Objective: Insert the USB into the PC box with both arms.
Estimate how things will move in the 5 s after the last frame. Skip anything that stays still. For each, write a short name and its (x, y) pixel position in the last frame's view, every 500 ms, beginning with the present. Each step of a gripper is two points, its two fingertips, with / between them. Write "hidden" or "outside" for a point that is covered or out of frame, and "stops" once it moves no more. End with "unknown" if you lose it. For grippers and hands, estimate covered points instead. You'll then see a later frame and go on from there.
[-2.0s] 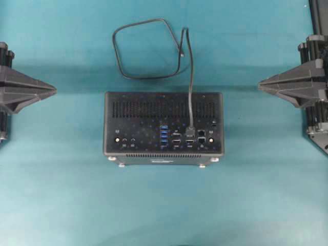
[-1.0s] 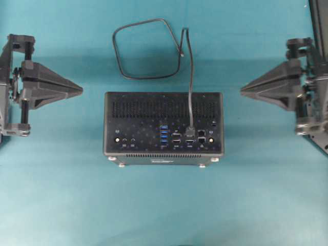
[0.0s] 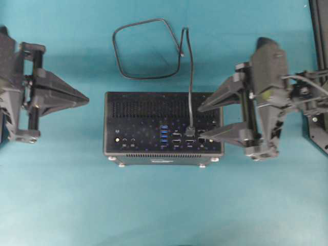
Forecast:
black USB cable: (161, 65) (161, 65) (161, 65) (161, 65) (161, 65) (161, 65) (161, 65) (158, 62) (155, 61) (152, 61) (152, 62)
robot's left gripper: (90, 98)/(90, 100) (88, 99)/(88, 101) (81, 98)/(81, 100) (82, 82)/(77, 127) (79, 87)/(74, 130) (78, 87)/(72, 129) (77, 86)/(72, 129) (77, 86)/(71, 129) (77, 86)/(71, 129) (75, 85)/(69, 128) (74, 84)/(68, 128)
robot's right gripper: (206, 139)/(204, 108) (196, 144)/(195, 112) (188, 146)/(187, 115) (191, 144)/(191, 113) (192, 140)/(192, 110) (192, 134)/(192, 119) (192, 134)/(192, 122) (191, 134)/(191, 129) (178, 125)/(178, 119) (167, 121)/(167, 116) (167, 125)/(167, 120)

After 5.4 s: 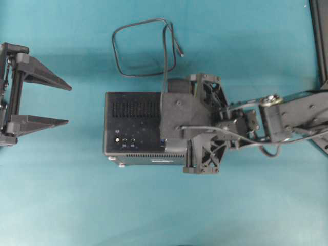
robot's right gripper: (166, 128)/(166, 123) (168, 130)/(168, 125) (168, 127)/(168, 122) (167, 132)/(167, 126) (167, 142)/(168, 116) (164, 136)/(165, 108) (162, 125)/(163, 112) (165, 127)/(165, 123) (166, 125)/(166, 120) (166, 130)/(167, 125) (167, 126)/(167, 122)

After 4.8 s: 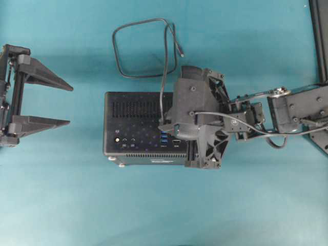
robot's right gripper: (167, 124)/(167, 120) (166, 129)/(167, 124) (167, 124)/(167, 120) (167, 130)/(167, 125) (170, 139)/(171, 118) (179, 137)/(181, 108) (198, 130)/(201, 101) (217, 128)/(218, 98) (226, 130)/(225, 101) (235, 129)/(234, 100) (238, 130)/(236, 102)

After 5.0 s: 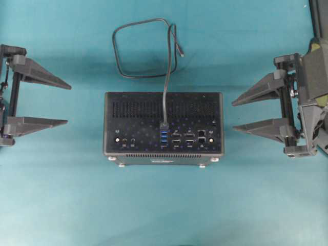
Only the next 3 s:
robot's right gripper: (238, 131)/(236, 102) (242, 131)/(239, 102) (242, 126)/(240, 98) (242, 125)/(240, 96) (247, 119)/(247, 90) (245, 121)/(243, 92) (245, 122)/(243, 93)

